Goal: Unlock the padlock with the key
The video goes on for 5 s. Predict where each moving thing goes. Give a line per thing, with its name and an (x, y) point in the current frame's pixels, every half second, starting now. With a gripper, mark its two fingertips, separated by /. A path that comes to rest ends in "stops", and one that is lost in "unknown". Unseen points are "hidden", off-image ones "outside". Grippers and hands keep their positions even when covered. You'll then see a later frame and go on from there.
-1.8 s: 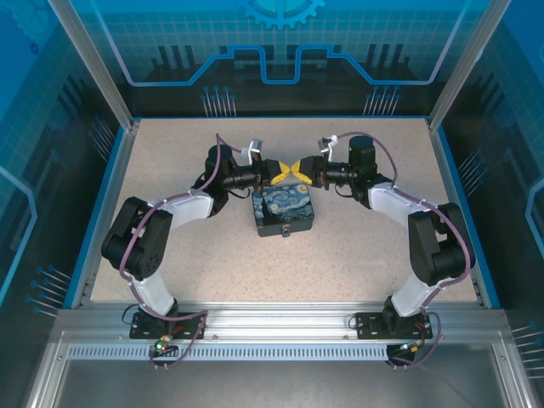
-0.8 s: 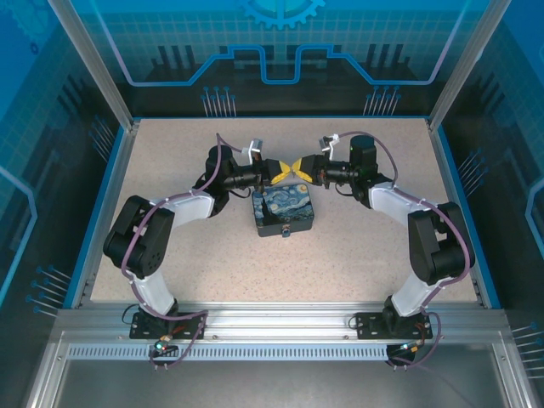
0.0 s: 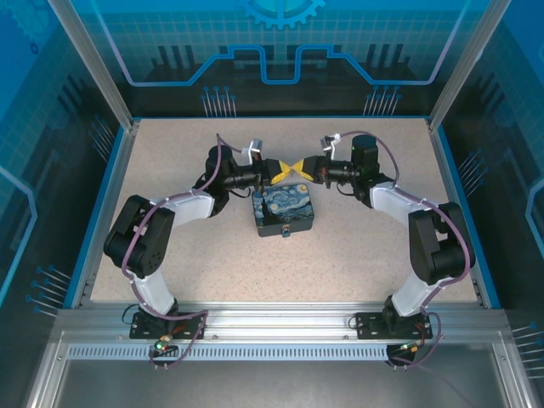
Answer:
Starry Night tin box: (283, 210) (283, 210) (283, 210) (283, 209) (283, 208) (283, 207) (283, 205) (285, 201) (287, 200) stops
small silver keys on a ring: (292, 171) (303, 178) (310, 187) (318, 196) (317, 194) (309, 187) stops
robot's left gripper: (288, 170)/(288, 170) (272, 175)/(273, 160) (281, 225)/(294, 213) (279, 243)/(297, 232) (281, 229)/(305, 227) (272, 233)/(298, 236) (275, 230)/(301, 235) (285, 225)/(309, 228) (288, 223)/(309, 222) (292, 223)/(307, 220) (294, 222)/(308, 218)
robot's right gripper: (295, 168)/(295, 168) (306, 178)/(306, 178) (325, 201)/(325, 201) (328, 204)/(329, 204) (319, 190)/(319, 191) (311, 184)/(311, 184) (306, 184)/(306, 185) (306, 186)/(306, 187) stops

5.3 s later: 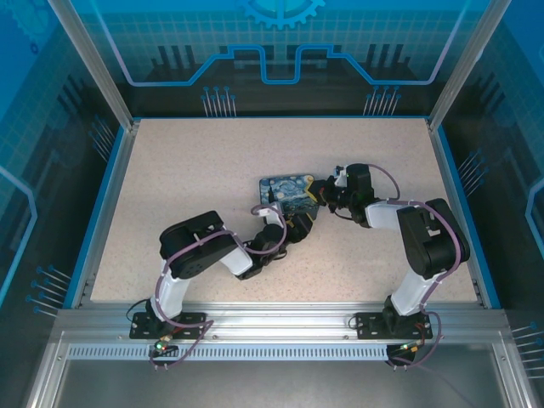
Starry Night tin box: (289, 199) (289, 199) (289, 199) (289, 199) (289, 199) (290, 198) (292, 200) (295, 202) (298, 205) (300, 205) (295, 203)
small silver keys on a ring: (307, 190) (307, 190) (307, 190) (307, 190) (308, 190) (308, 189) (310, 186) (314, 191) (315, 212) (312, 225) (311, 226)
robot's left gripper: (296, 222)/(308, 217) (295, 223)/(302, 219) (295, 222)/(299, 220) (297, 222)/(299, 220) (296, 223)/(300, 220) (298, 222)/(301, 220) (297, 224)/(299, 223) (297, 226)/(298, 225) (297, 228)/(299, 226) (296, 222)/(297, 221) (293, 220)/(295, 219)
robot's right gripper: (306, 189)/(306, 189) (306, 189)/(306, 189) (306, 189)/(306, 189) (306, 188)/(306, 189) (307, 188)/(307, 189) (307, 188)/(307, 188) (309, 187)/(309, 187) (315, 181)/(315, 182) (319, 214)/(320, 214) (313, 225)/(314, 225) (314, 224)/(314, 225)

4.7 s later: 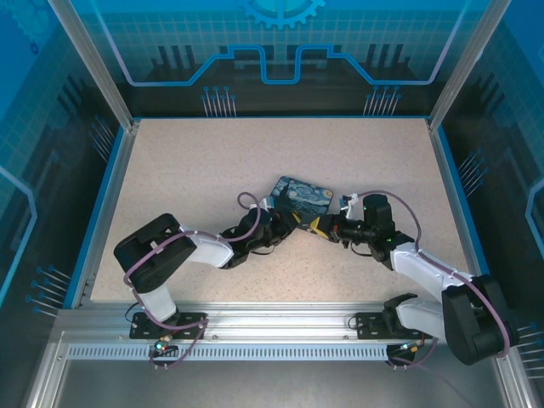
small blue padlock: hidden (292, 211) (294, 206) (295, 201) stops
small silver keys on a ring: (309, 227) (312, 225) (311, 219) (310, 213) (310, 212) (310, 212) (309, 212) (308, 210) (307, 208) stops
robot's left gripper: (296, 221)/(297, 220) (293, 215)/(294, 213) (295, 206)/(296, 205) (297, 205)/(298, 203) stops
robot's right gripper: (312, 225)/(313, 225) (316, 223)/(316, 224) (317, 216)/(317, 216) (314, 209)/(314, 210) (314, 207)/(315, 208) (313, 208)/(314, 209) (312, 209)/(313, 209) (312, 206)/(312, 207) (311, 205)/(311, 206) (309, 204)/(310, 205) (306, 202)/(306, 202)

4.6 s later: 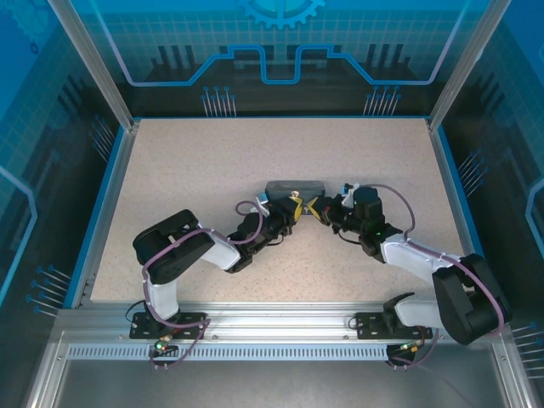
small silver keys on a ring: (306, 207) (304, 207) (302, 206) (301, 209) (302, 222) (303, 228) (300, 231) (298, 231) hidden hidden hidden
robot's left gripper: (300, 203)/(300, 201) (300, 202)/(299, 200) (298, 201)/(298, 199) (297, 207)/(297, 205) (301, 221)/(301, 219) (298, 227)/(298, 225) stops
robot's right gripper: (309, 204)/(310, 204) (305, 202)/(306, 202) (302, 200)/(303, 201) (302, 206)/(303, 206) (302, 208)/(310, 221) (304, 218)/(316, 223) (303, 239)/(314, 238) (300, 233)/(313, 232) (300, 240)/(312, 236) stops

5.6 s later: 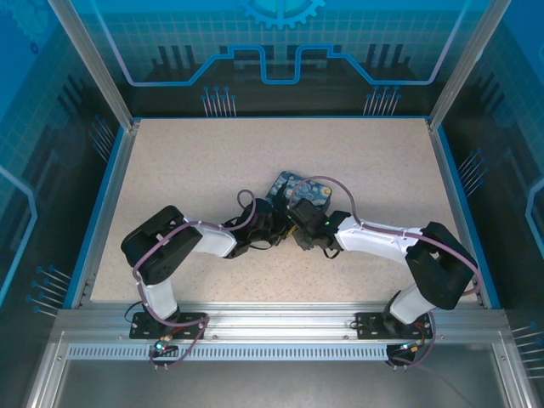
Starry Night tin box: (298, 201) (300, 202) (304, 206) (306, 208) (305, 204) (304, 200) (302, 194) (301, 190) stops
robot's left gripper: (296, 225)/(298, 224) (297, 225)/(298, 223) (298, 225)/(299, 223) (302, 231)/(303, 229) (298, 236)/(303, 229) (287, 237)/(298, 223) (274, 221)/(293, 207) (265, 219)/(289, 208) (280, 221)/(304, 214) (299, 217)/(318, 215) (305, 212)/(322, 212)
robot's right gripper: (302, 235)/(311, 230) (301, 231)/(304, 229) (301, 228)/(310, 226) (301, 223)/(310, 221) (303, 237)/(313, 236) (306, 223)/(316, 224) (309, 207)/(319, 209) (310, 216)/(323, 219) (315, 213)/(326, 217) (329, 206)/(338, 211) (338, 197)/(344, 204)

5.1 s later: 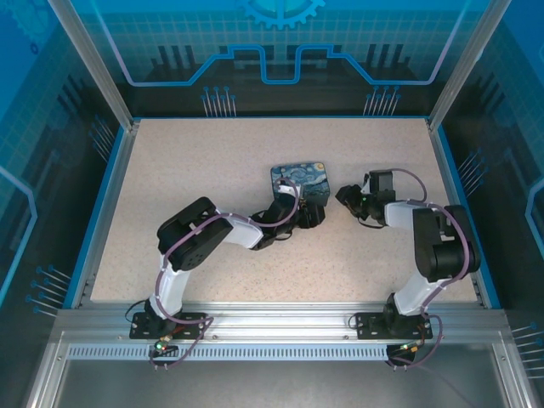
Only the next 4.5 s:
robot's left gripper: (305, 211)/(322, 211) (306, 210)/(316, 208) (308, 210)/(310, 209) (311, 212)/(312, 212) (311, 212)/(313, 211) stops
robot's right gripper: (337, 196)/(344, 202) (336, 193)/(341, 199) (336, 193)/(341, 199) (328, 196)/(337, 202) (320, 218)/(332, 220) (319, 221)/(331, 220) (319, 217)/(327, 216) (322, 218)/(322, 218) (318, 215)/(318, 215) (322, 209)/(328, 211)

